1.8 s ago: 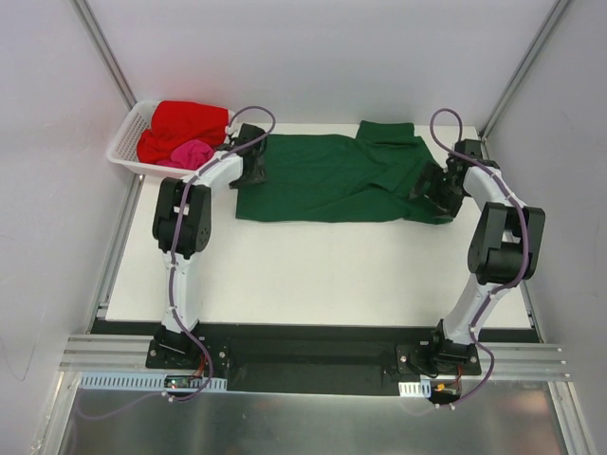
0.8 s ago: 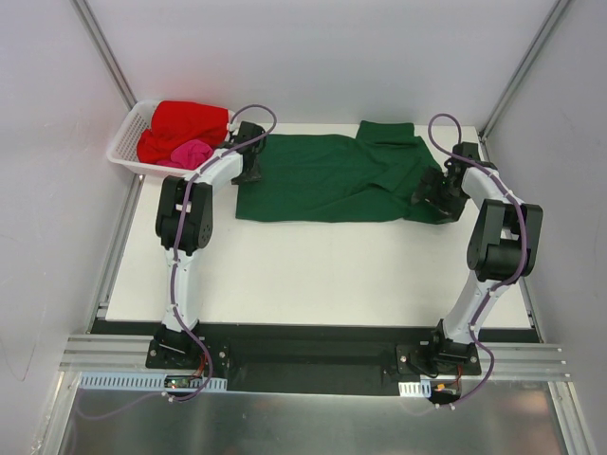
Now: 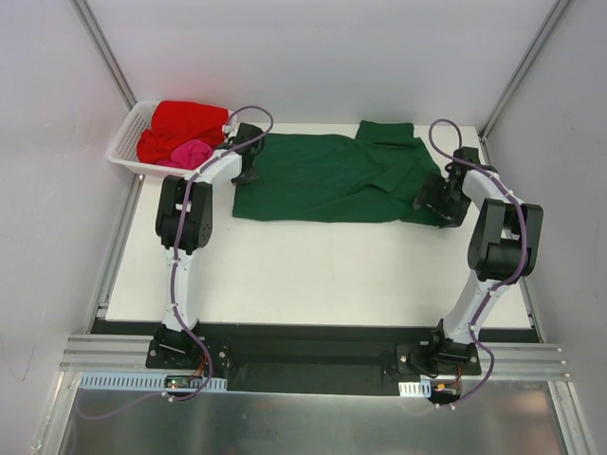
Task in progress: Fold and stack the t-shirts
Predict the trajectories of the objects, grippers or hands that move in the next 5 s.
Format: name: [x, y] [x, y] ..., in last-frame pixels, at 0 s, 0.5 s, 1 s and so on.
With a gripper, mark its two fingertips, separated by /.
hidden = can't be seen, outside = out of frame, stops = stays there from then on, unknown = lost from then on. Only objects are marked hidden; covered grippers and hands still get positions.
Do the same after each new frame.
robot's left gripper: [241, 182]/[241, 182] [234, 179]/[235, 179] [230, 178]/[233, 178] [229, 176]/[233, 175] [235, 184]/[240, 183] [241, 185]/[248, 184] [234, 207]/[240, 205] [230, 216]/[237, 213] [232, 223]/[236, 222] [236, 168]/[246, 165] [253, 193]/[262, 191]
robot's right gripper: [414, 211]/[440, 225] [415, 215]/[441, 228] [415, 218]/[441, 231] [417, 219]/[440, 231] [430, 227]/[450, 239] [440, 232]/[445, 234] [449, 239]/[450, 239] [460, 233]/[460, 233] [459, 227]/[459, 227] [422, 194]/[423, 195] [422, 224]/[423, 225]

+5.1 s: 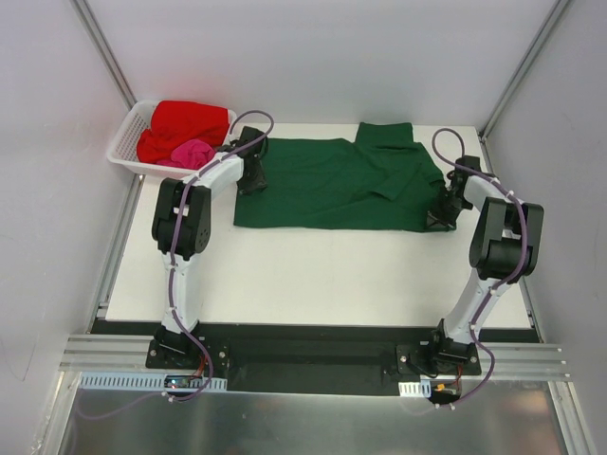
robot's left gripper: [251, 192]/[260, 190] [244, 189]/[253, 187] [243, 192]/[250, 191] [242, 190]/[245, 190] [241, 190]/[242, 189] [235, 185]/[236, 184] [226, 185]/[240, 182] [270, 168]/[290, 165] [268, 209]/[286, 206] [268, 215]/[285, 211] [267, 217]/[284, 213]
robot's right gripper: [427, 226]/[428, 227] [431, 227]/[431, 228] [431, 228]/[432, 228] [431, 228]/[432, 228] [431, 228]/[432, 228] [431, 228]/[432, 228] [428, 225]/[432, 227] [400, 167]/[423, 183] [386, 189]/[404, 203] [387, 190]/[399, 199] [384, 185]/[398, 194]

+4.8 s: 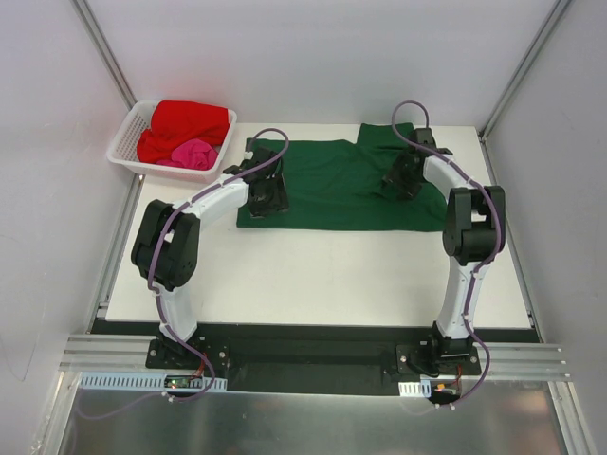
dark green t-shirt: [346, 183] [346, 183] [346, 183] [346, 183] [346, 183] [346, 183] [347, 187] [347, 201] [346, 223] [345, 245] [344, 247]
robot's left gripper: [268, 215]/[286, 211] [265, 218]/[282, 214] [263, 219]/[280, 215] [262, 217]/[279, 213] [253, 202]/[272, 196] [258, 205]/[278, 199] [259, 212]/[279, 204] [252, 228]/[273, 219] [245, 259]/[266, 249] [242, 280]/[262, 268] [231, 202]/[259, 191]
robot's right gripper: [384, 187]/[398, 196] [388, 192]/[392, 194] [382, 162]/[383, 163] [368, 150]/[392, 160] [403, 206]/[431, 219] [399, 197]/[425, 211] [397, 205]/[423, 219] [401, 225]/[427, 240] [404, 260]/[430, 277] [406, 274]/[433, 292] [430, 183]/[462, 199]

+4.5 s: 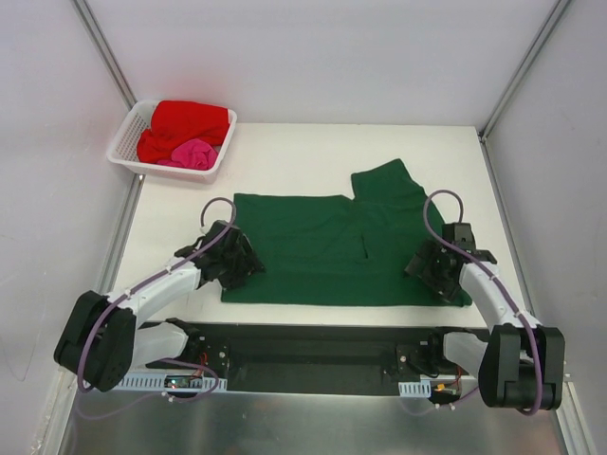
robot's left gripper: [241, 282]/[261, 270] [226, 189]/[254, 178] [223, 198]/[247, 190] [228, 202]/[245, 194] [225, 197]/[237, 191] [228, 200]/[237, 195] [228, 201]/[232, 198] [230, 200]/[230, 199] [230, 200]/[231, 199] [231, 201]/[232, 200] [234, 203]/[235, 203]
robot's right gripper: [406, 275]/[433, 294] [430, 168]/[463, 183] [394, 169]/[418, 183] [390, 152]/[413, 165] [387, 154]/[409, 168] [387, 156]/[409, 171] [389, 159]/[410, 173] [388, 159]/[410, 172] [391, 165]/[404, 172] [403, 179]/[403, 179] [405, 192]/[416, 198]

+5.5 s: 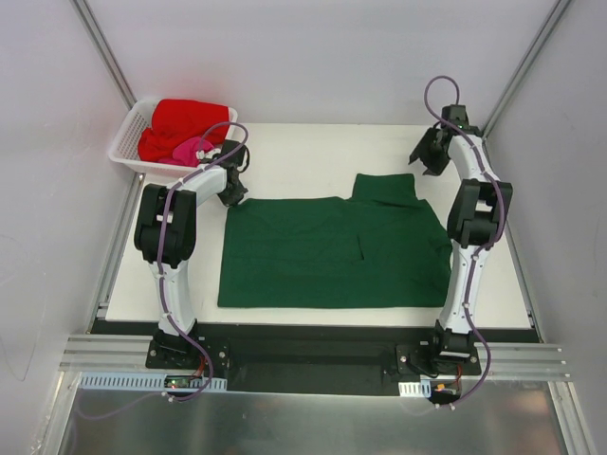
dark green t-shirt: [341, 249] [341, 249] [341, 249] [342, 247] [343, 238] [344, 233] [344, 231] [344, 233] [343, 238] [342, 248] [342, 254]
robot's left gripper: [235, 203]/[236, 203] [236, 204]/[237, 203] [236, 205]/[237, 205] [239, 190]/[240, 190] [238, 178]/[239, 178] [232, 178]/[233, 178] [234, 178]/[235, 177] [231, 186]/[232, 186] [227, 195]/[228, 194] [226, 209]/[227, 209] [226, 228]/[227, 228]
robot's right gripper: [410, 163]/[424, 173] [403, 170]/[416, 178] [409, 175]/[411, 177] [407, 173]/[407, 173] [413, 133]/[413, 133] [423, 133]/[423, 133] [422, 140]/[422, 140] [428, 142]/[428, 142] [431, 165]/[431, 165] [434, 195]/[434, 195] [436, 221]/[436, 221]

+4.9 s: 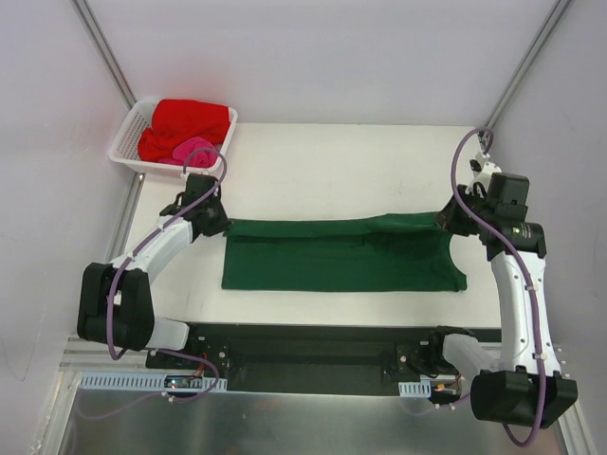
robot's left gripper: [226, 226]/[227, 226] [227, 239]/[227, 239] [227, 247]/[228, 247] [226, 248]/[226, 247] [225, 248]/[225, 248] [224, 250]/[225, 250] [206, 230]/[237, 218] [233, 234]/[260, 223] [237, 244]/[262, 232] [269, 234]/[296, 229] [265, 242]/[292, 237]
robot's right gripper: [436, 218]/[436, 218] [437, 235]/[437, 235] [432, 252]/[432, 252] [432, 256]/[432, 256] [434, 253]/[434, 253] [429, 266]/[429, 266] [420, 237]/[453, 248] [393, 243]/[422, 257] [379, 253]/[405, 262] [414, 284]/[435, 306] [417, 295]/[430, 309]

